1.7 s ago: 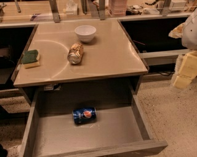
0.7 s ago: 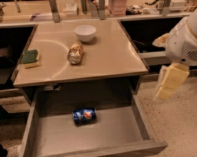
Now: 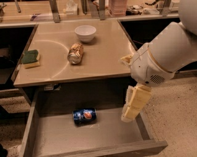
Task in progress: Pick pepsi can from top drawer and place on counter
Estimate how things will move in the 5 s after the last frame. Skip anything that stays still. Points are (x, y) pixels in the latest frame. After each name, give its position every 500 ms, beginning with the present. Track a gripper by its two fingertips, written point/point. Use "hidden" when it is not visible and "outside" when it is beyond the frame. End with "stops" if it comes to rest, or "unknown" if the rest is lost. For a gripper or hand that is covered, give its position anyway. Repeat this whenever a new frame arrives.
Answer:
robot gripper with yellow fingers: (126, 120)/(120, 59) (117, 125)/(114, 65) (103, 129)/(101, 74) (95, 130)/(93, 78) (87, 131)/(87, 81) (78, 131)/(81, 85) (75, 131)/(79, 87) (73, 133)/(78, 90) (71, 137)/(77, 97) (73, 139)/(79, 100) (78, 138)/(82, 100)

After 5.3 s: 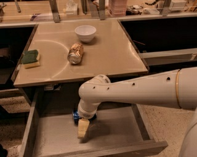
blue pepsi can: (85, 116) (84, 118) (82, 119) (85, 118) (93, 115) (107, 107) (119, 96) (126, 85) (130, 73) (123, 66) (116, 58)
robot gripper with yellow fingers: (81, 138)/(85, 101) (81, 132)/(84, 108) (81, 128)/(84, 112) (83, 127)/(86, 112) (91, 125)/(94, 109) (104, 118)/(108, 102) (115, 106)/(119, 91) (122, 96)/(126, 80) (126, 84)/(130, 69) (120, 76)/(123, 61) (113, 68)/(116, 54)

